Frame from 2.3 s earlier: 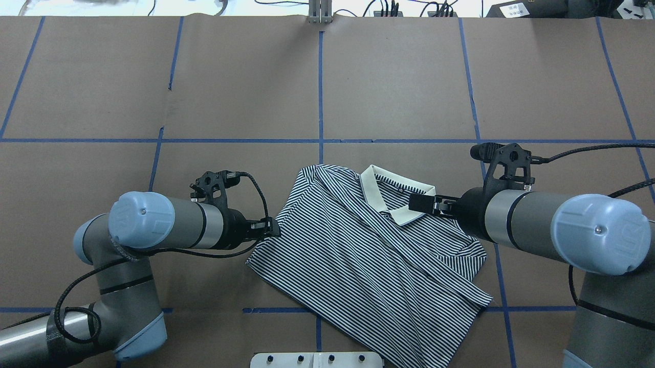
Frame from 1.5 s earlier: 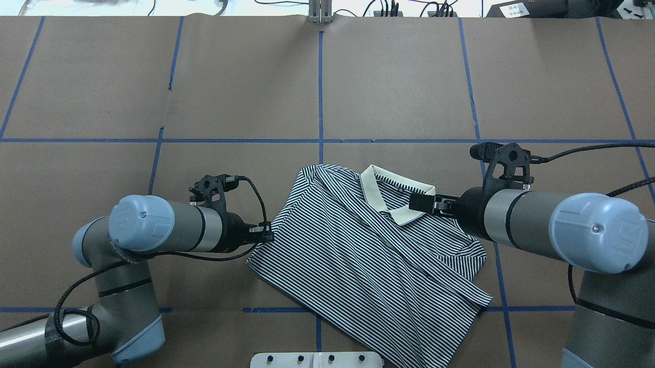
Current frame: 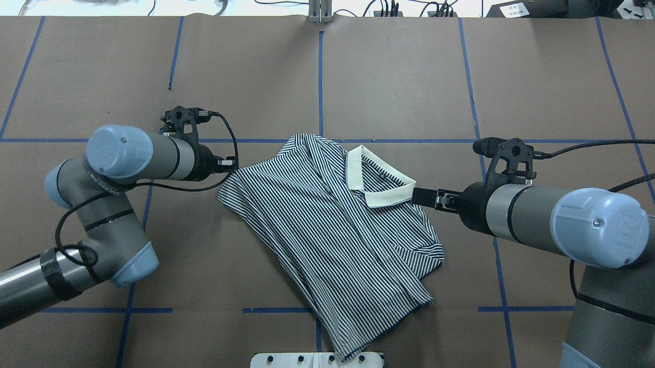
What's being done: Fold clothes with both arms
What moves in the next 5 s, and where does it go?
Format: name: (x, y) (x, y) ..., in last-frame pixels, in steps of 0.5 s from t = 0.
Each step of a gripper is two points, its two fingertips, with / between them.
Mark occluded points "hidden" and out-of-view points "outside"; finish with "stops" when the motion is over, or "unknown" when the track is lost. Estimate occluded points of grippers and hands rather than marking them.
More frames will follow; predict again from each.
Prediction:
striped polo shirt with white collar: (339, 234) (296, 191) (281, 165) stops
robot's left gripper: (234, 167)/(235, 167) (226, 91)/(226, 91) (224, 58)/(224, 58) (219, 57)/(226, 56) (192, 48)/(211, 46) (165, 51)/(184, 51) stops
robot's right gripper: (414, 195)/(454, 201) (417, 190)/(457, 197) (417, 186)/(457, 193) (407, 181)/(446, 188) (352, 166)/(391, 174) (297, 180)/(338, 177) (266, 214)/(304, 201) (272, 234)/(298, 223) (278, 241)/(299, 232) (281, 243)/(297, 236) (298, 231)/(298, 231)

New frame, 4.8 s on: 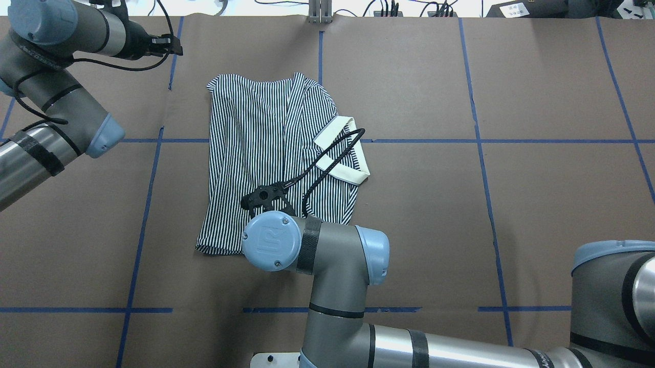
robot's left gripper: (163, 53)/(182, 51) (164, 54)/(183, 52) (167, 55)/(185, 53) (169, 54)/(188, 52) (168, 52)/(187, 50) (153, 60)/(172, 57) (148, 66)/(167, 64) (150, 68)/(168, 66) stops
robot's right gripper: (290, 239)/(290, 239) (321, 216)/(321, 216) (345, 215)/(345, 215) (351, 225)/(358, 222) (332, 204)/(368, 191) (295, 146)/(332, 137) (278, 116)/(314, 108) (280, 111)/(308, 106) (273, 121)/(298, 116) (275, 130)/(297, 125) (280, 132)/(298, 128)

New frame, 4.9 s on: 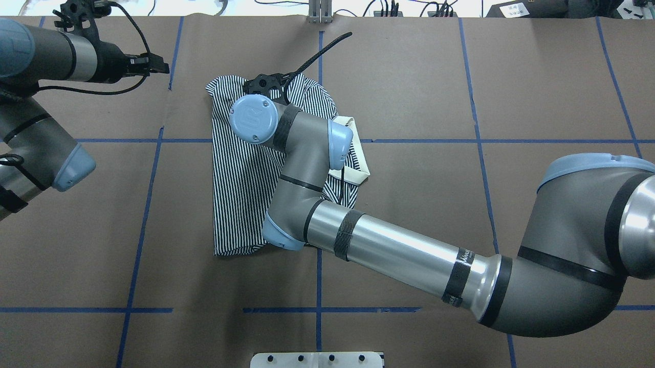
robot's right gripper: (280, 132)/(298, 128) (291, 130)/(292, 129) (308, 123)/(308, 123) (326, 124)/(326, 124) (333, 117)/(334, 117) (320, 115)/(346, 108) (313, 147)/(351, 147) (325, 196)/(360, 203) (335, 220)/(364, 227) (345, 223)/(351, 224) (346, 218)/(346, 218)

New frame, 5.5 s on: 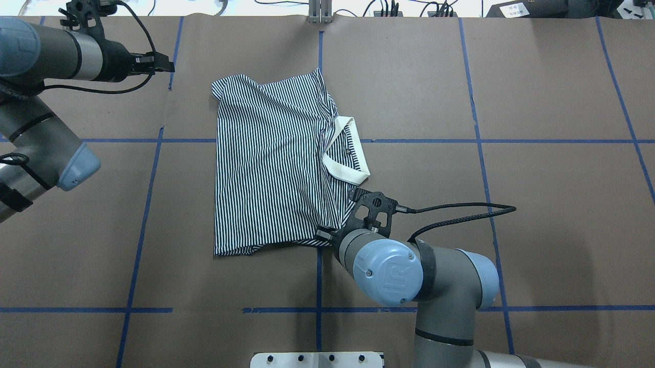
robot's right gripper: (337, 234)/(337, 234) (337, 241)/(338, 242) (333, 226)/(346, 231) (321, 213)/(343, 221) (321, 216)/(348, 226) (325, 220)/(351, 231) (323, 218)/(348, 230) (325, 221)/(349, 232) (331, 224)/(342, 229) (333, 228)/(336, 229) (334, 225)/(336, 226)

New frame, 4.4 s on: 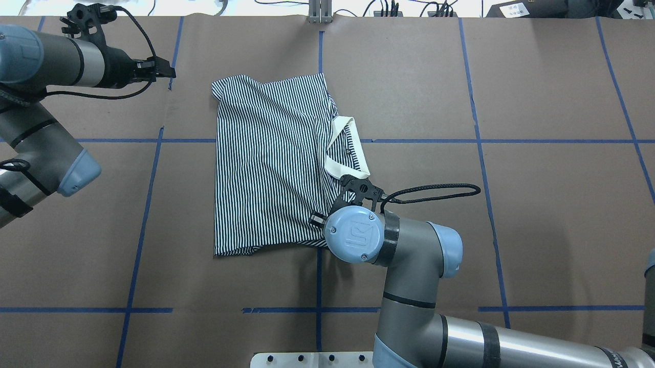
striped polo shirt with white collar: (283, 164) (284, 164) (288, 171) (292, 179) (293, 182) (294, 183) (294, 183) (299, 194) (314, 215) (314, 183) (311, 175)
robot's left gripper: (156, 77)/(175, 73) (157, 77)/(175, 73) (184, 129)/(201, 121) (214, 224)/(232, 213) (224, 261)/(245, 249) (228, 276)/(247, 266) (236, 276)/(244, 272) (240, 273)/(241, 273) (238, 271)/(239, 271) (245, 175)/(246, 175) (230, 137)/(230, 137)
robot's right gripper: (331, 226)/(338, 229) (333, 226)/(335, 227) (341, 225)/(343, 225) (346, 236)/(348, 237) (350, 239)/(351, 240) (349, 239)/(351, 240) (349, 239)/(351, 240) (351, 250)/(353, 251) (366, 267)/(368, 268) (349, 169)/(351, 170) (344, 132)/(346, 133)

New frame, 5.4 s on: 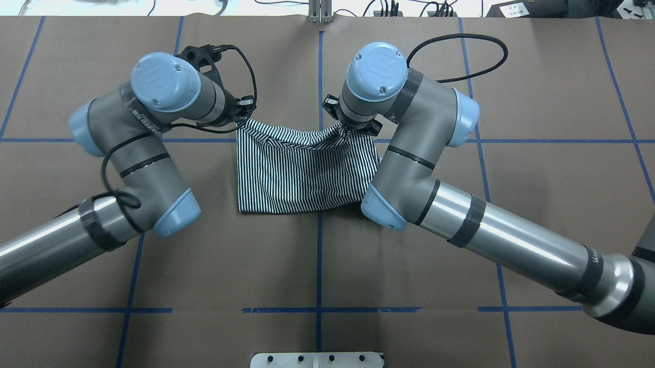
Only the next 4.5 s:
robot's left gripper: (238, 118)/(239, 117) (212, 84)/(226, 82) (205, 76)/(225, 73) (94, 48)/(117, 51) outside outside outside outside stops
robot's right gripper: (345, 124)/(346, 125) (348, 92)/(366, 100) (356, 73)/(390, 86) (448, 44)/(484, 50) (574, 30)/(612, 25) (620, 80)/outside (622, 94)/(654, 87) (614, 101)/(648, 94) (617, 102)/(653, 92) (608, 113)/(642, 103)

